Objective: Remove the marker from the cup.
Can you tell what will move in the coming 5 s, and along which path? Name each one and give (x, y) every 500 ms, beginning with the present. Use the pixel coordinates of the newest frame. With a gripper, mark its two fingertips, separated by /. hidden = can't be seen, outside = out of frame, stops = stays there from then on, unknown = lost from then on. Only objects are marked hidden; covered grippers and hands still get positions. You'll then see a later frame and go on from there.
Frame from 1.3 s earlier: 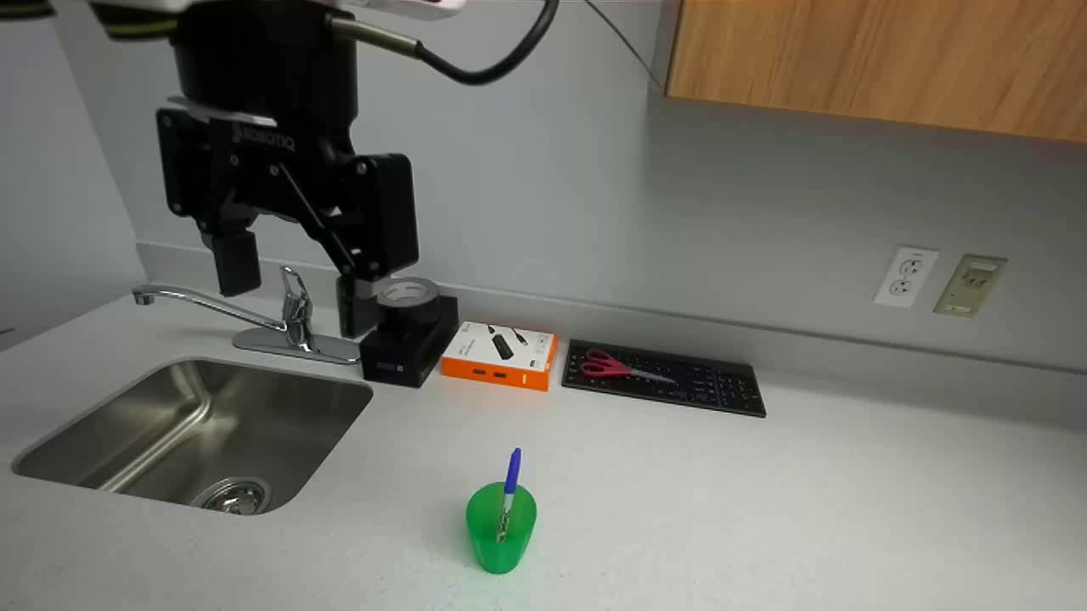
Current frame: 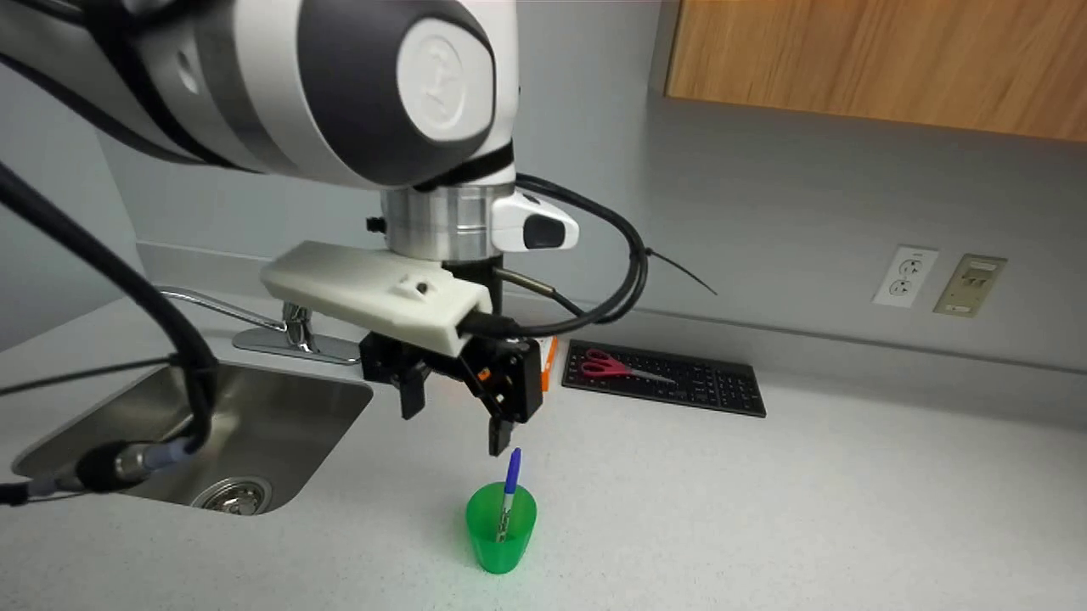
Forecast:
blue-capped marker: (508, 494) (508, 494) (508, 494) (508, 494) (508, 494) (507, 495) (504, 497) (488, 491) (442, 496) (396, 500) (379, 504)
gripper: (500, 447)/(419, 414) (509, 458)/(431, 425) (517, 469)/(445, 436) (537, 485)/(476, 451) (549, 484)/(495, 453) (537, 480)/(512, 466) (523, 477)/(514, 471) (521, 449)/(511, 444) (478, 405)/(468, 399) (401, 441)/(391, 436) (408, 470)/(399, 466)

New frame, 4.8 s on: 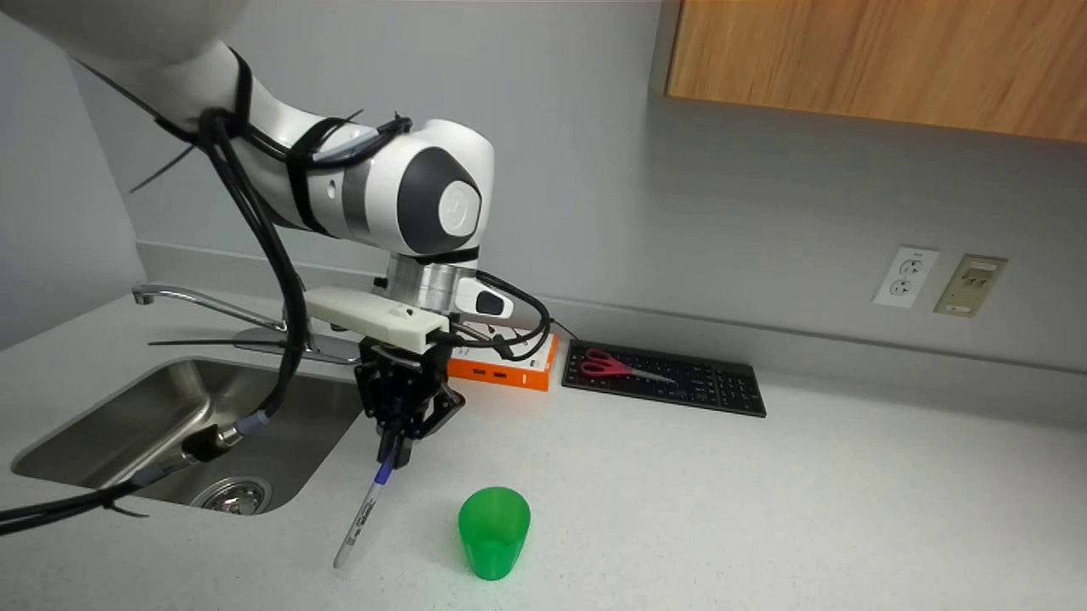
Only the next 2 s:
blue-capped marker: (369, 502) (394, 506) (415, 511) (430, 512) (435, 514)
gripper: (400, 465)/(390, 461) (423, 472)/(414, 468) (450, 474)/(442, 471) (475, 469)/(442, 455) (487, 461)/(438, 441)

